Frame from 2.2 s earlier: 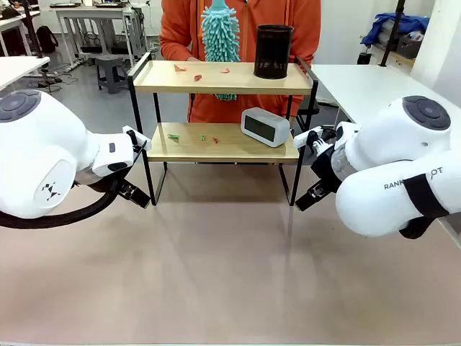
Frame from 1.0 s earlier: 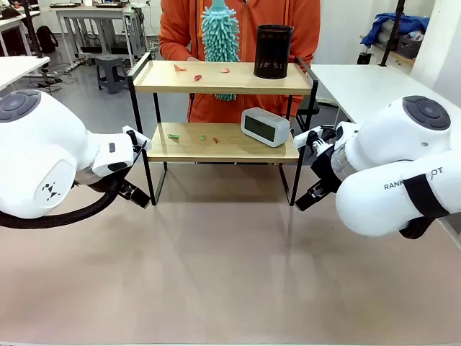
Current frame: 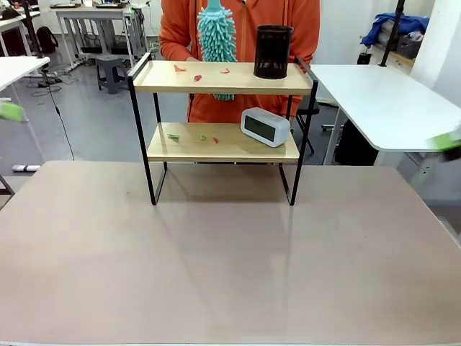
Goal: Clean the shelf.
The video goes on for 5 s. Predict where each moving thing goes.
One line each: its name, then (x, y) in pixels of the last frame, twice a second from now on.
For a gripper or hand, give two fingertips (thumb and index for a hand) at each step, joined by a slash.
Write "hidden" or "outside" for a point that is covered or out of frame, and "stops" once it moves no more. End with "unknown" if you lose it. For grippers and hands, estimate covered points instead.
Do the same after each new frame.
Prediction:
turquoise microfiber duster: (216, 30) (187, 9) (113, 51) (93, 72) (91, 76) (90, 73) (92, 71) stops
hand on the left: (207, 58)/(218, 67) (191, 47)/(201, 59) (135, 45)/(132, 61) (119, 50)/(112, 68) (117, 52)/(111, 71) (117, 51)/(111, 69) stops
robot's left gripper: (8, 118)/(1, 118) outside outside outside outside outside outside outside/(12, 85) (61, 66)/(63, 105) (70, 58)/(75, 97) (73, 65)/(76, 92)
robot's right gripper: (454, 159)/(448, 142) outside outside stops

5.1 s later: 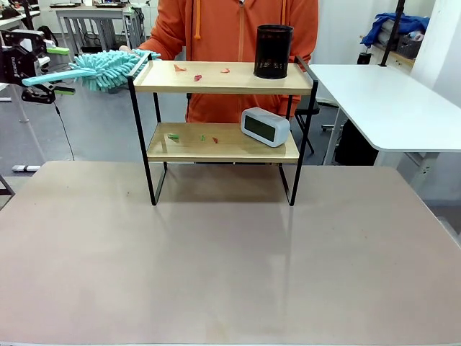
turquoise microfiber duster: (95, 71) (95, 71) (96, 68) (65, 45) (38, 87) (14, 146) (10, 147) (9, 146) (12, 163) (18, 190) (64, 186)
white digital clock: (265, 127) (265, 127) (265, 127) (265, 127) (265, 127) (265, 127) (265, 120) (264, 58) (255, 16) (239, 12) (235, 13)
hand on the left: (120, 49)/(114, 68) (120, 49)/(114, 68) (118, 40)/(113, 59) (145, 118)/(137, 134) (158, 138)/(150, 151) (165, 137)/(160, 149) (176, 131)/(172, 145) (193, 128)/(189, 142) (194, 131)/(190, 144) (182, 136)/(179, 148) (180, 137)/(177, 149)
hand on the right: outside outside outside outside outside (259, 105)/(269, 109) (246, 103)/(277, 108) (256, 59)/(278, 57) (257, 27)/(261, 20) (254, 23)/(230, 11) (251, 24)/(225, 13)
robot's left gripper: (69, 59)/(74, 96) (73, 70)/(75, 87) (75, 78)/(75, 83) (49, 63)/(50, 68) outside outside outside outside outside outside outside

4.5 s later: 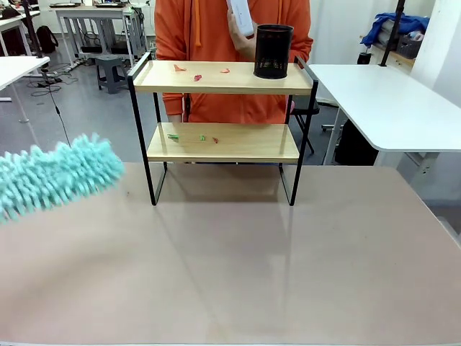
turquoise microfiber duster: (18, 190) (64, 186) (103, 177) (99, 170) (107, 162) (122, 153) (137, 144) (143, 150) (146, 154) (156, 155) (187, 153)
white digital clock: (239, 12) (235, 13) (234, 12) (241, 11) (248, 11) (254, 10) (260, 10) stops
small green scrap: (202, 138) (202, 138) hidden (202, 138) (202, 138) (202, 138) (202, 138) (202, 138) (202, 138) (202, 138) (227, 136)
small red scrap: (215, 140) (215, 140) (215, 140) (215, 140) (215, 140) (215, 140) (215, 140) (215, 140) (215, 140) (215, 140) (225, 141)
hand on the left: (182, 136)/(179, 148) (180, 137)/(177, 149) (179, 137)/(175, 149) outside outside outside (200, 131)/(196, 145) stops
hand on the right: (254, 23)/(230, 11) (251, 24)/(225, 13) (249, 22)/(223, 12) (256, 20)/(230, 10) (262, 19)/(236, 8) (268, 18)/(241, 7) (273, 17)/(247, 6) (276, 17)/(249, 6) stops
robot's left gripper: outside outside (58, 211)/(56, 212) (53, 206)/(51, 208) (87, 180)/(84, 182) (116, 165)/(111, 167) (129, 172)/(125, 174) (134, 183)/(129, 184) (137, 186)/(132, 188) (147, 187)/(143, 188) (176, 183)/(171, 184)

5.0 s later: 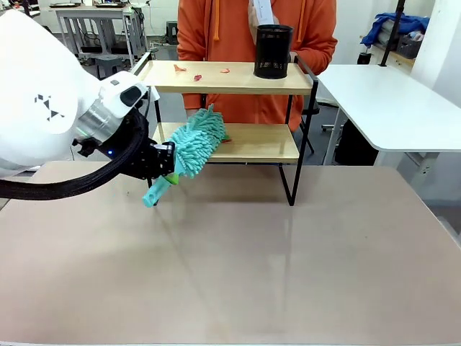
turquoise microfiber duster: (187, 153) (205, 170) (199, 194) (164, 198) (74, 148) (0, 98) (0, 99) stops
white digital clock: (262, 11) (262, 11) (262, 12) (261, 12) (261, 12) (260, 27) (259, 66) (258, 105) (258, 123) stops
black mesh pen holder: (273, 51) (273, 51) (273, 51) (273, 51) (273, 51) (273, 51) (273, 51) (273, 51) (273, 51) (273, 51) (258, 0)
larger green scrap: hidden (259, 173) hidden hidden (262, 206) stops
small green scrap: (227, 136) hidden hidden (302, 247) stops
small red scrap: (225, 141) hidden hidden hidden (262, 220) stops
hand on the left: (201, 131)/(197, 145) (201, 132)/(197, 145) (201, 132)/(197, 146) (200, 132)/(197, 146) (200, 132)/(196, 146) (199, 132)/(196, 146) (199, 132)/(196, 146) (199, 132)/(195, 146) (197, 132)/(194, 146) (195, 133)/(192, 146) (189, 133)/(185, 147)
hand on the right: (277, 18)/(251, 6) (277, 19)/(251, 7) (276, 19)/(250, 7) (276, 19)/(250, 7) (276, 19)/(250, 7) (272, 31)/(252, 24) (264, 61)/(258, 66) (257, 91)/(265, 109) (254, 78)/(275, 88) (254, 35)/(288, 26) (249, 0)/(253, 12)
robot's left gripper: (176, 183)/(171, 184) (182, 198)/(177, 198) (157, 230)/(155, 230) (136, 222)/(134, 222) outside outside outside outside stops

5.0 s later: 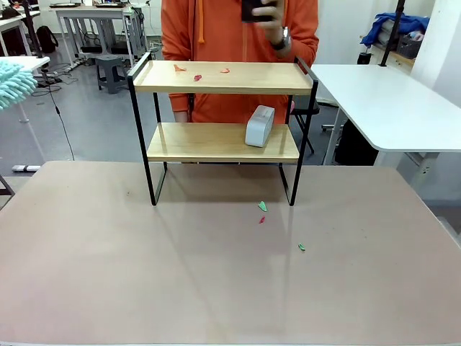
turquoise microfiber duster: (0, 102) (0, 95) (18, 45) (58, 52) (61, 48) (112, 14) (134, 41) (153, 57) (180, 64) (181, 84) (153, 100)
black mesh pen holder: (258, 0) (236, 0) (236, 0) (243, 0) (250, 0) (243, 0) (244, 0) (256, 0) (266, 0) stops
larger orange scrap: (179, 68) (179, 68) (179, 68) (179, 68) (179, 68) (179, 68) (179, 68) (187, 69) (215, 73) (242, 140) (257, 225)
red scrap: (197, 77) (197, 77) (197, 77) (197, 77) (197, 77) (197, 77) (197, 77) (197, 77) (212, 80) (245, 141) (276, 221)
small orange scrap: (225, 71) (225, 71) (225, 71) (225, 71) (225, 71) (225, 71) (225, 71) (225, 71) (232, 72) (242, 143) (250, 239)
hand on the left: (189, 133)/(185, 147) (184, 135)/(180, 148) (185, 137)/(181, 150) (187, 135)/(183, 148) (194, 133)/(191, 147) (187, 134)/(183, 148) (188, 134)/(185, 148) (197, 132)/(193, 146) (205, 130)/(201, 144) outside outside
hand on the right: (249, 0)/(253, 12) (229, 0)/(225, 7) (229, 2)/(225, 15) (236, 0)/(231, 7) (243, 0)/(238, 6) (236, 0)/(231, 6) (237, 0)/(233, 6) (249, 0)/(245, 5) (259, 0)/(255, 5) stops
robot's left gripper: outside outside outside (34, 56)/(34, 65) (44, 56)/(43, 65) (102, 30)/(99, 36) (129, 60)/(124, 63) (141, 77)/(136, 80) (171, 85)/(166, 88) (177, 93)/(172, 96) (69, 92)/(68, 98)

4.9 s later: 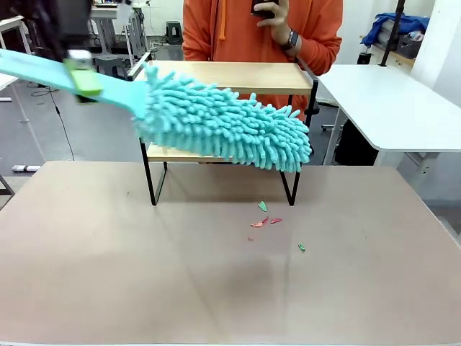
turquoise microfiber duster: (166, 108) (102, 67) (38, 25) (7, 36) (23, 125) (21, 124) (16, 112) (6, 82) (23, 81) (80, 126) (136, 171)
black mesh pen holder: (267, 0) (266, 0) (265, 0) (264, 0) (264, 0) (264, 32) (264, 51) stops
small orange scrap: (251, 239) (247, 242) (243, 245) stops
hand on the right: (259, 0)/(254, 7) (258, 0)/(253, 8) (257, 0)/(253, 8) (256, 0)/(255, 9) (254, 0)/(261, 12) (249, 17)/(275, 20) (255, 49)/(286, 49) (279, 103)/(293, 110) (294, 136)/(298, 147) (294, 138)/(298, 150) (295, 139)/(298, 152)
robot's left gripper: (89, 96)/(87, 102) (53, 74)/(53, 81) outside outside (14, 129)/(13, 135) (8, 129)/(8, 135) (7, 130)/(7, 136) (5, 126)/(5, 133) outside outside (16, 178)/(20, 184)

